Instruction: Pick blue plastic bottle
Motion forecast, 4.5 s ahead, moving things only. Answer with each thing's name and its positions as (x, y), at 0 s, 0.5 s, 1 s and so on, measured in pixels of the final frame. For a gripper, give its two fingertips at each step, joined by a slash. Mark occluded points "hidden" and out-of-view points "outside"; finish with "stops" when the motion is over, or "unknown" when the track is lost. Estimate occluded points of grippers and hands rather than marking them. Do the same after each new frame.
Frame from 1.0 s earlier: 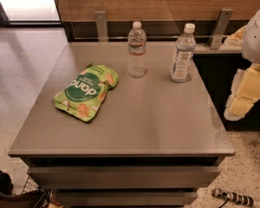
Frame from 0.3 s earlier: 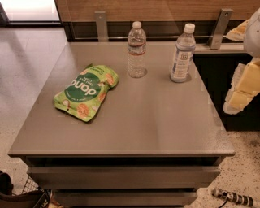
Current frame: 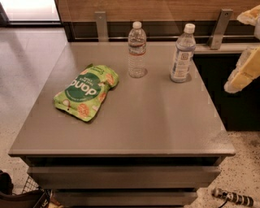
plastic bottle with blue and white label: (183, 55) (183, 55) (183, 55) (183, 55) (183, 55) (183, 55) (183, 55) (182, 54) (180, 54) (178, 50)
robot gripper: (227, 89)/(238, 18) (217, 72)/(240, 16) (206, 66)/(230, 22) (195, 68)/(216, 32) (184, 67)/(203, 36) (174, 66)/(191, 37) (169, 63)/(183, 39) (167, 60)/(177, 44) (167, 56)/(173, 47) (166, 53)/(171, 43)

